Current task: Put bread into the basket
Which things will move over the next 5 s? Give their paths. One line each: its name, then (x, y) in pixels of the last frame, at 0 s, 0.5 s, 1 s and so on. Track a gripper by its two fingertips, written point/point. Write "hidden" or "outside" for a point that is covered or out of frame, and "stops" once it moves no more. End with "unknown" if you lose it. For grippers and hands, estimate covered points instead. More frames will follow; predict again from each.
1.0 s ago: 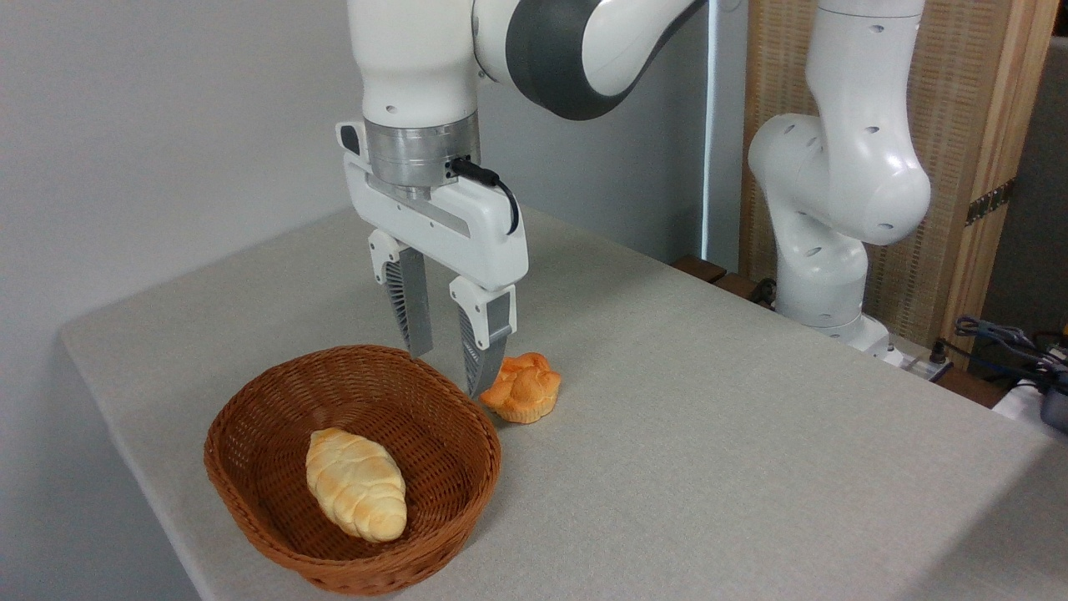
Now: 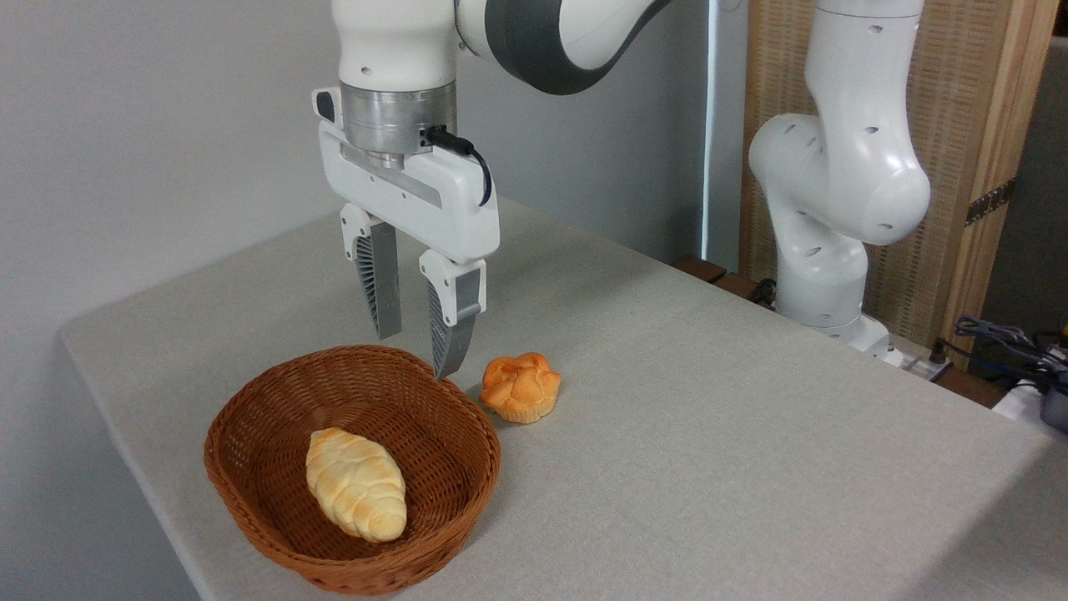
orange muffin-shaped bread: (521, 387) (521, 387) (521, 387) (521, 387) (521, 387) (521, 387) (520, 386) (516, 382) (500, 361) (437, 344) (376, 379)
robot gripper: (387, 337)/(442, 379) (397, 333)/(452, 374) (407, 330)/(462, 370) (444, 340)/(496, 380) (488, 353)/(536, 393) (497, 368)/(540, 408) (499, 371)/(536, 409) (499, 368)/(529, 402) (488, 349)/(511, 377) (426, 331)/(450, 356) (359, 362)/(389, 397)

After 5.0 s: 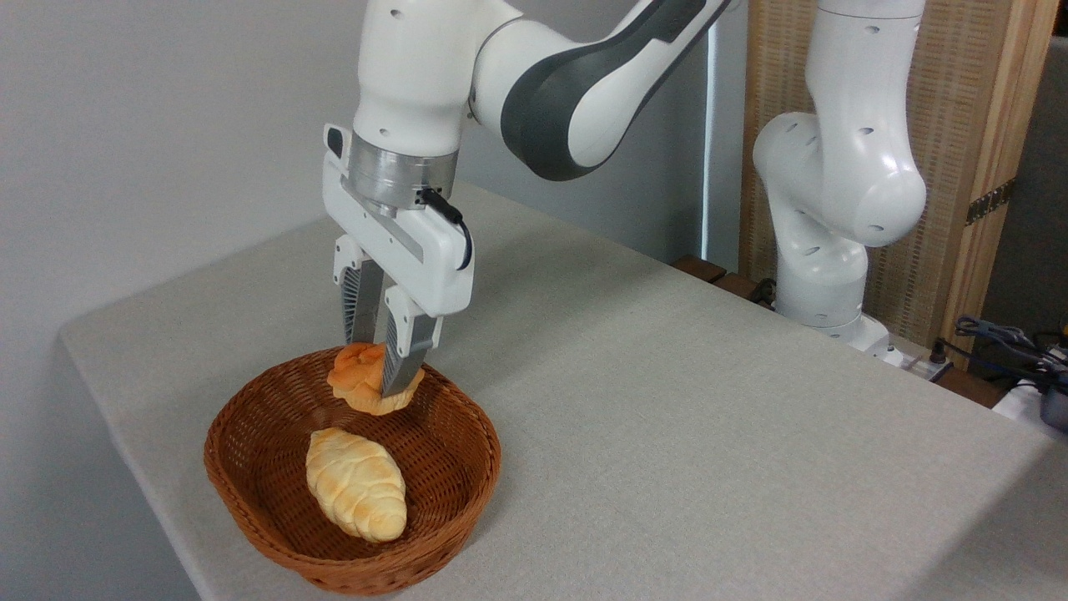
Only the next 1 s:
orange muffin-shaped bread: (376, 379) (390, 419) (390, 419)
robot gripper: (359, 362)/(389, 397) (349, 352)/(394, 404) (409, 336)/(456, 382)

